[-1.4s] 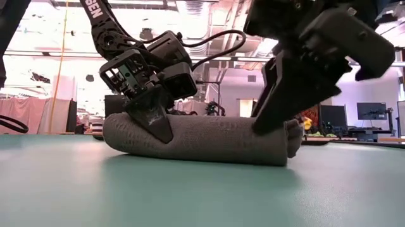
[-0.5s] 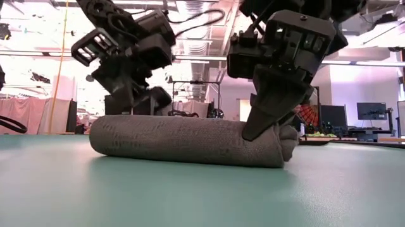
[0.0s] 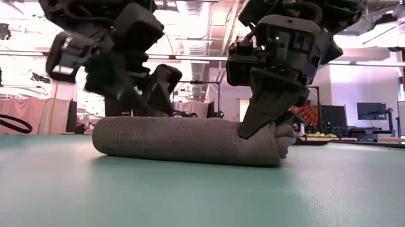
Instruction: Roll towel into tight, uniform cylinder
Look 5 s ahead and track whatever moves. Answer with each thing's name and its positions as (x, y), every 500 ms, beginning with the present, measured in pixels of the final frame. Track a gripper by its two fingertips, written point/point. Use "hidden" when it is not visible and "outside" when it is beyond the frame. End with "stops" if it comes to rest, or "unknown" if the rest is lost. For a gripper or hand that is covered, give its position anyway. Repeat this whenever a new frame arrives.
grey rolled towel: (192, 141) (195, 141) (198, 141) (191, 141) (177, 140) (172, 140) (178, 140) (186, 141) (195, 141) (194, 139) (190, 137)
robot's left gripper: (171, 109)/(147, 106) (178, 149)/(159, 155) (168, 160)/(162, 160) (147, 147)/(144, 143) (139, 144)/(137, 139) (147, 136)/(137, 123) (120, 88)/(107, 74) (155, 90)/(137, 89) (166, 156)/(149, 163) (149, 159)/(145, 159) (141, 159)/(137, 158)
robot's right gripper: (250, 182)/(251, 186) (251, 182)/(254, 188) (247, 161)/(254, 176) (259, 94)/(262, 104) (216, 124)/(219, 121) (225, 183)/(228, 184) (242, 179)/(246, 185) (242, 169)/(246, 180) (238, 163)/(242, 175) (252, 126)/(255, 138) (237, 65)/(237, 77)

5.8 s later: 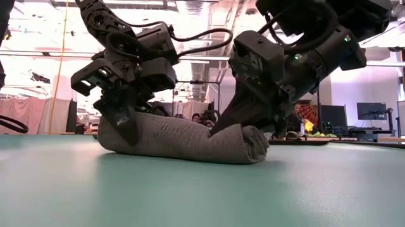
grey rolled towel: (182, 139) (188, 139) (189, 139) (188, 142) (188, 142) (186, 140) (184, 140) (177, 140) (172, 140) stops
robot's left gripper: (141, 158)/(126, 152) (142, 136)/(126, 130) (148, 85)/(136, 75) (168, 124)/(152, 116) (169, 144)/(155, 138) (162, 150)/(148, 144) (161, 150)/(147, 142) (149, 153)/(135, 142) (158, 127)/(145, 115) (157, 114)/(142, 106) (148, 158)/(136, 153)
robot's right gripper: (217, 159)/(221, 163) (226, 171)/(230, 173) (226, 171)/(230, 174) (221, 166)/(225, 169) (213, 150)/(217, 155) (215, 98)/(219, 109) (197, 91)/(201, 100) (200, 135)/(204, 138) (200, 161)/(205, 163) (198, 156)/(204, 160) (205, 164)/(211, 167)

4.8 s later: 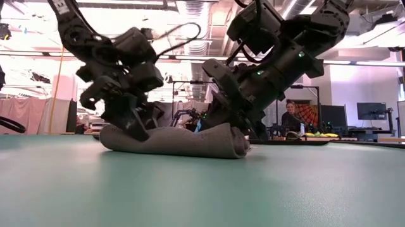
grey rolled towel: (175, 141) (171, 141) (172, 140) (172, 140) (172, 140) (172, 140) (172, 140) (173, 141) (173, 141) (171, 140) (149, 138)
robot's left gripper: (156, 147)/(144, 144) (140, 148)/(128, 136) (156, 104)/(142, 96) (171, 118)/(160, 115) (176, 133)/(165, 129) (197, 105)/(186, 96) (195, 141)/(184, 135) (190, 146)/(180, 143) (189, 138)/(179, 135) (172, 162)/(163, 160) (141, 166)/(140, 165)
robot's right gripper: (202, 160)/(208, 164) (206, 166)/(211, 170) (206, 166)/(211, 171) (205, 165)/(210, 170) (204, 165)/(209, 170) (204, 164)/(209, 169) (203, 164)/(209, 169) (202, 163)/(207, 167) (199, 160)/(204, 165) (198, 154)/(202, 159) (232, 96)/(235, 100)

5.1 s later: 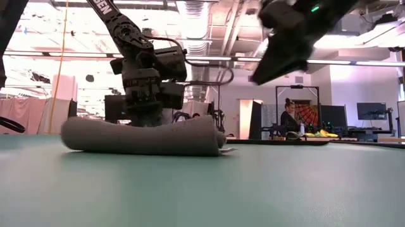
grey rolled towel: (143, 138) (79, 136) (47, 137) (38, 134) (35, 137) (43, 136) (45, 136) (46, 137) (46, 139) stops
robot's left gripper: (134, 165)/(133, 165) (99, 151)/(100, 151) (54, 146)/(55, 145) (53, 129)/(53, 128) (43, 144)/(44, 143) (56, 134)/(60, 130) (55, 130)/(57, 125) (13, 130)/(14, 123) outside outside (108, 106)/(99, 104)
robot's right gripper: (247, 85)/(250, 89) (277, 60)/(277, 70) (153, 99)/(156, 104) (94, 136)/(96, 138) (82, 98)/(83, 99) (94, 119)/(95, 120) (110, 140)/(111, 140) (112, 144)/(113, 144) (108, 141)/(109, 141) (97, 135)/(97, 135) (109, 86)/(109, 86)

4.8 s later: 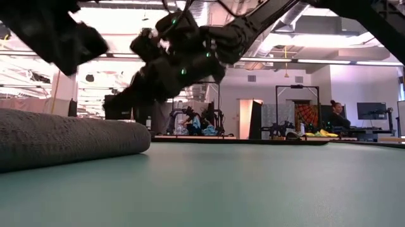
grey rolled towel: (47, 140) (47, 140) (37, 140) (32, 139) stops
robot's left gripper: (73, 72)/(59, 61) (120, 123)/(116, 123) (93, 135)/(93, 135) (130, 49)/(130, 49) (138, 46)/(138, 46) (106, 55)/(106, 55) (96, 61)/(96, 61) (104, 62)/(104, 62) (106, 65)/(106, 65) stops
robot's right gripper: (99, 104)/(99, 104) (160, 88)/(160, 88) (228, 74)/(227, 75) (233, 40)/(232, 41) (247, 61)/(247, 62) (285, 83)/(285, 84) (300, 102)/(300, 103) (306, 117)/(306, 117) stops

